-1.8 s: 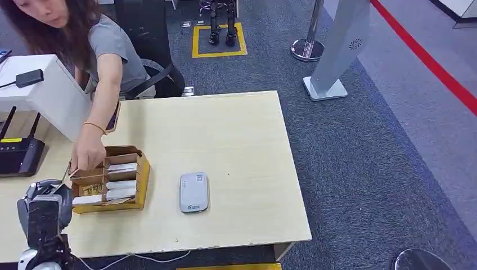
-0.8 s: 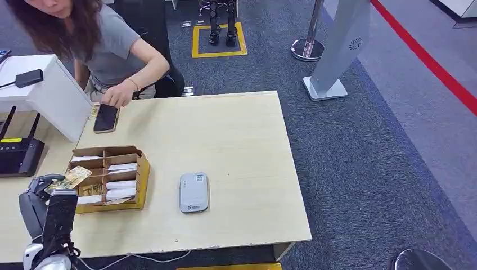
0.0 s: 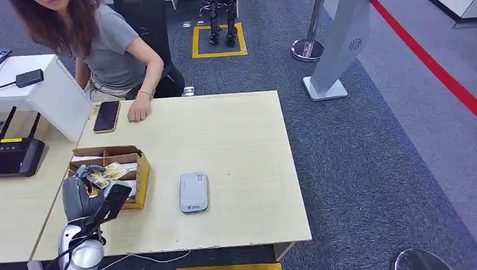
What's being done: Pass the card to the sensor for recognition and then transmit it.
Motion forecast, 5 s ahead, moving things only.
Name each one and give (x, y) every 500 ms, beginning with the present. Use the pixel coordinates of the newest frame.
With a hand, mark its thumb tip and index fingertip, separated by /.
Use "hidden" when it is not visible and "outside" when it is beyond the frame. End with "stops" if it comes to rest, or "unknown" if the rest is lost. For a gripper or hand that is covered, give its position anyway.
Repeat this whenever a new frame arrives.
yellow patterned card: (110, 174) (135, 174) (151, 174) (157, 179) (163, 185) (170, 186) (175, 186) (176, 188) (176, 191) (179, 192) (182, 192)
robot hand: (101, 180)/(104, 169) (125, 180)/(130, 169) (140, 179)/(146, 168) (148, 184)/(154, 173) (156, 189)/(162, 178) (163, 191)/(169, 179) (167, 191)/(173, 180) (168, 193)/(174, 182) (169, 195)/(175, 185) (171, 196)/(177, 186) (175, 197)/(181, 186)

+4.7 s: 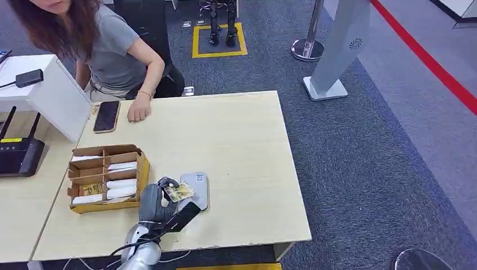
yellow patterned card: (180, 192) (184, 192) (187, 191) (187, 191) (187, 191) (186, 189) (187, 189) (187, 189) (187, 189) (181, 179) (170, 159)
robot hand: (171, 196)/(178, 186) (177, 197)/(183, 186) (179, 195)/(186, 183) (179, 195)/(186, 184) (179, 195)/(186, 184) (179, 193)/(186, 183) (179, 193)/(187, 183) (180, 193)/(187, 183) (180, 193)/(188, 183) (174, 183)/(181, 173) (162, 163)/(169, 151)

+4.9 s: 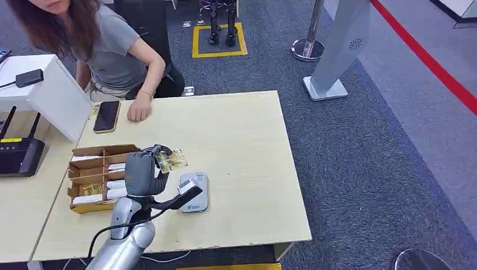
yellow patterned card: (172, 160) (162, 154) (117, 148) (92, 143) (87, 133) (102, 109) (117, 111) (131, 113) stops
robot hand: (164, 165)/(171, 153) (154, 155)/(161, 145) (110, 148)/(115, 139) (84, 145)/(87, 135) (85, 144)/(79, 121) (86, 154)/(68, 112) (60, 166)/(48, 123) (34, 178)/(28, 135) (39, 221)/(43, 177) (71, 240)/(78, 198) (96, 238)/(102, 196)
human hand: (130, 114)/(130, 121) (139, 112)/(134, 115) (112, 116)/(107, 127) (96, 132)/(89, 132) (92, 126)/(85, 124) (107, 100)/(107, 106) (116, 103)/(119, 108) (126, 105)/(130, 111) (125, 103)/(128, 115) (120, 101)/(122, 113) (120, 101)/(123, 114)

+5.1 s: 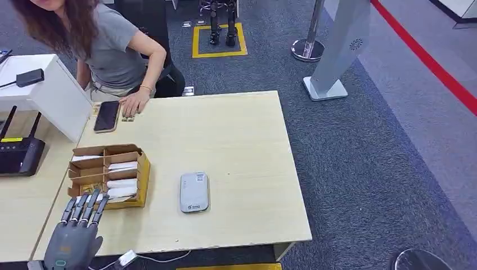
robot hand: (101, 237)/(107, 196) (107, 231)/(110, 190) (110, 227)/(109, 187) (108, 221)/(103, 181) (103, 211)/(95, 172) (103, 211)/(96, 172) (111, 208)/(105, 170) (118, 203)/(115, 171) (118, 199)/(117, 180) (119, 197)/(117, 182) (120, 198)/(114, 174)
human hand: (120, 101)/(123, 114) (119, 101)/(123, 114) (120, 101)/(123, 114) (119, 99)/(121, 112) (113, 92)/(112, 102) (112, 92)/(111, 104) (111, 92)/(110, 105) (111, 92)/(109, 105) stops

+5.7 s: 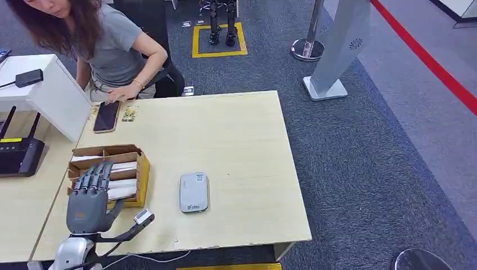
yellow patterned card: (120, 200) (121, 198) (122, 191) (123, 185) (124, 181) (119, 163) (95, 120) (53, 103) (30, 120) (44, 121) (67, 119)
robot hand: (122, 199)/(110, 163) (124, 195)/(113, 166) (119, 193)/(114, 178) (115, 189)/(114, 182) (115, 186)/(113, 178) (114, 167)/(112, 159) (92, 124)/(91, 116) (45, 107)/(43, 100) (25, 125)/(23, 116) (38, 126)/(37, 117) (63, 128)/(63, 116)
human hand: (110, 92)/(107, 103) (108, 92)/(106, 106) (111, 92)/(109, 107) (112, 92)/(110, 106) (109, 92)/(105, 104) (111, 93)/(109, 105) (108, 93)/(105, 106) (99, 90)/(98, 106) (76, 92)/(77, 109) (57, 111)/(56, 119) (71, 114)/(70, 121)

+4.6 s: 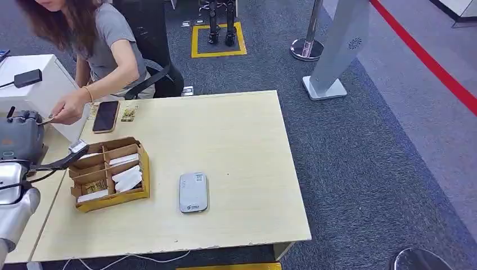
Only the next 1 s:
yellow patterned card: (47, 122) (79, 118) (139, 109)
robot hand: (41, 127)/(39, 118) (70, 132)/(60, 115) (102, 153)/(44, 114)
human hand: (53, 115)/(51, 121) (83, 112)/(83, 118) (143, 101)/(147, 104)

